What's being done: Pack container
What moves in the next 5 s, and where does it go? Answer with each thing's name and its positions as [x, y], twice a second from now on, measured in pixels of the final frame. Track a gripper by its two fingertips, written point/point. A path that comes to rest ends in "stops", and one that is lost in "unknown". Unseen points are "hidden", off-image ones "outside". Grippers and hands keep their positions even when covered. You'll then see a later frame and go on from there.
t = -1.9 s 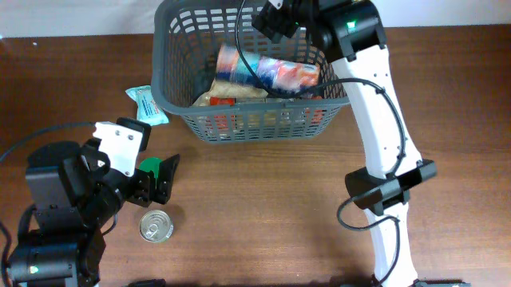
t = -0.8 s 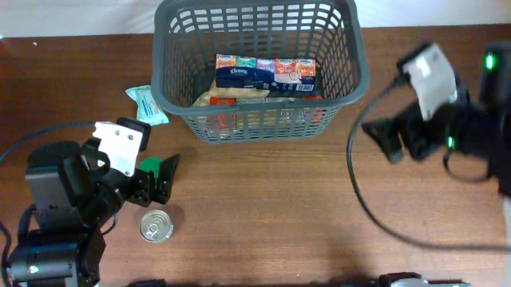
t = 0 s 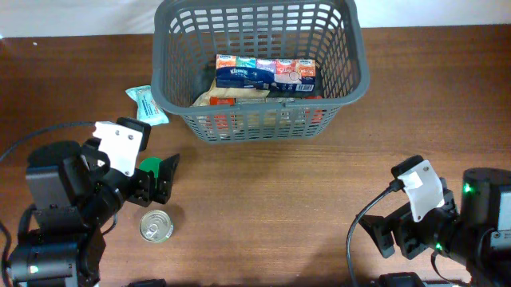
teal wipes packet: [148, 107] [148, 107] [148, 107] [148, 107] [148, 107] [148, 107] [146, 104] [145, 103] [146, 61] [147, 18] [177, 28]
robot's left gripper: [129, 141]/[177, 157] [71, 144]/[126, 145] [53, 122]/[96, 116] [112, 108]/[147, 111] [131, 107]/[165, 108] [130, 105]/[163, 105] [139, 110]/[158, 108] [143, 107]/[152, 107] [107, 64]/[116, 64] [143, 27]/[152, 29] [186, 47]/[193, 48]

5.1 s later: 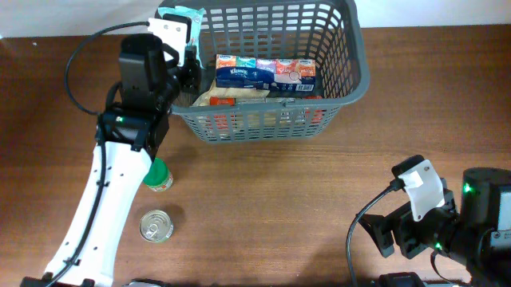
teal wipes packet: [183, 30] [202, 92] stops
green-lidded jar: [156, 174] [156, 174] [156, 174] [156, 174] [156, 174] [156, 174] [152, 167] [120, 136] [89, 106] [121, 61] [192, 58]
robot's left gripper: [184, 47]/[192, 48] [134, 48]/[188, 54] [73, 143]/[129, 133] [115, 184]/[156, 167] [136, 178]/[170, 161] [145, 175]/[169, 162] [147, 173]/[167, 163] [133, 167]/[153, 155] [77, 116]/[103, 102] [95, 43]/[127, 40] [169, 25]/[199, 27]

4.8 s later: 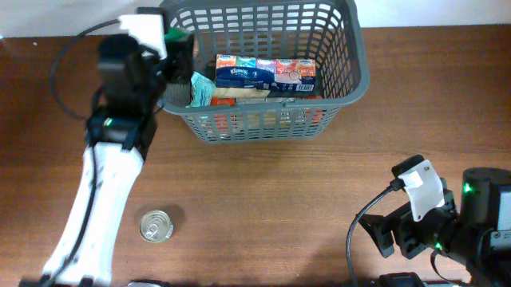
green-lidded jar: [180, 44] [212, 79] [225, 89] stops
pull-tab tin can: [157, 226] [157, 226] [157, 226] [157, 226] [157, 226] [157, 226] [157, 226] [157, 226] [158, 225] [164, 218] [169, 212]
robot's left gripper: [166, 34]/[193, 35] [141, 32]/[190, 36] [67, 145]/[125, 133] [95, 206]/[146, 189] [126, 223]/[172, 209] [144, 250]/[186, 234] [146, 251]/[182, 228] [145, 241]/[178, 216] [152, 241]/[181, 214] [158, 228]/[183, 198] [165, 227]/[189, 196]

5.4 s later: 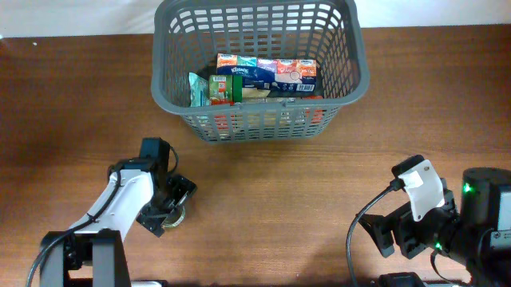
pull-tab tin can: [169, 212] [169, 212] [170, 210] [170, 208] [168, 199] hidden hidden hidden [204, 68] stops
robot's left gripper: [166, 229]/[190, 199] [168, 229]/[187, 205] [170, 228]/[186, 206] [170, 226]/[186, 205] [162, 200]/[177, 178] [78, 131]/[94, 104] [135, 1]/[172, 3] [187, 25]/[216, 32] [171, 14]/[219, 27] [162, 60]/[215, 76] [149, 157]/[199, 167]

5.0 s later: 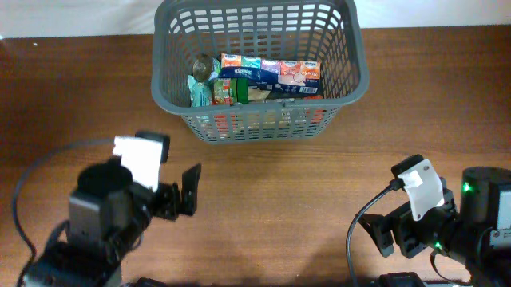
robot's left gripper: [149, 157]/[199, 167] [144, 218]/[191, 224] [136, 196]/[186, 204] [144, 192]/[189, 203] [156, 201]/[196, 207] stops
robot's right gripper: [360, 215]/[401, 189] [360, 215]/[401, 189] [360, 215]/[401, 189] [360, 215]/[401, 189] [360, 215]/[401, 189] [360, 215]/[401, 189] [360, 212]/[402, 185] [331, 200]/[366, 169] [323, 219]/[353, 191] stops

